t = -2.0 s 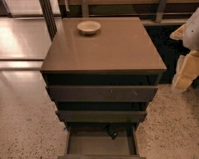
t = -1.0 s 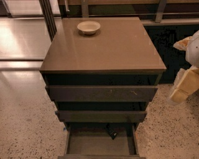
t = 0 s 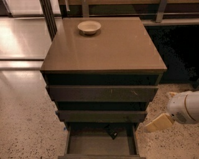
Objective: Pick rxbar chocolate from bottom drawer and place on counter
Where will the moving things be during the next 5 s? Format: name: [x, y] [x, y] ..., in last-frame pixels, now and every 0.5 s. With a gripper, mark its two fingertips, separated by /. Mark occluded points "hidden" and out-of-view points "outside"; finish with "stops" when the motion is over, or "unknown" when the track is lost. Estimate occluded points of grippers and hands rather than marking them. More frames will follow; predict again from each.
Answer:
robot gripper: [145, 130]/[169, 94] [138, 138]/[165, 106] [131, 147]/[162, 118] [125, 153]/[158, 128] [120, 153]/[152, 133] [120, 153]/[151, 133] [118, 156]/[149, 135] [116, 154]/[144, 136] [114, 156]/[142, 139] [114, 152]/[139, 138] [111, 148]/[132, 138]

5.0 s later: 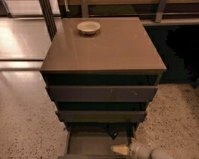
robot gripper: [111, 148]/[132, 138] [110, 148]/[131, 137] [109, 146]/[129, 134] [109, 142]/[128, 130] [109, 141]/[127, 129] [107, 141]/[126, 128] [106, 138]/[124, 125] [105, 138]/[123, 126] [103, 138]/[121, 126] [101, 138]/[119, 126] [101, 140]/[118, 127]

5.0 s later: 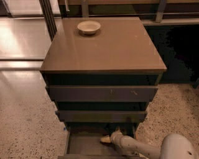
black rxbar chocolate bar: [111, 132] [111, 132] [111, 132] [111, 131] [111, 131] [110, 130] [110, 129] [110, 130] [111, 135] [112, 138] [113, 139]
robot gripper: [101, 140]/[118, 127] [101, 141]/[118, 129] [101, 140]/[118, 130] [104, 137]/[116, 130] [106, 135]/[115, 130] [108, 133]/[114, 129] [108, 132]/[114, 128] [109, 134]/[114, 130] [111, 138]/[115, 134] [112, 142]/[116, 138] [113, 143]/[117, 139]

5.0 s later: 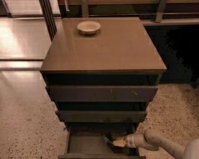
black rxbar chocolate bar: [113, 139] [118, 142] [124, 143] [126, 141] [126, 141] [124, 139] [122, 131] [116, 125] [114, 123] [114, 114] [113, 97]
robot gripper: [113, 143]/[117, 139] [119, 147]/[123, 142] [126, 149]/[128, 143] [128, 147]/[131, 141] [127, 147]/[131, 140] [125, 145]/[128, 137] [122, 139]/[125, 129] [116, 133]/[120, 121] [114, 131]/[118, 119] [114, 121]/[117, 109] [114, 105]/[115, 92]

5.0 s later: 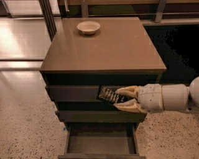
black rxbar chocolate bar: [113, 97] [113, 81] [109, 67] [105, 58] [102, 54] [99, 51] [101, 48] [106, 50] [108, 51] [108, 51] [109, 55]
robot gripper: [114, 105]/[115, 92] [115, 90]/[115, 76] [111, 75]/[113, 63] [107, 65]/[109, 53] [104, 61]/[107, 50] [101, 56]/[104, 47] [102, 53]/[106, 44] [107, 55]/[111, 47] [109, 56]/[113, 48] [109, 56]/[113, 48] [108, 57]/[114, 47]

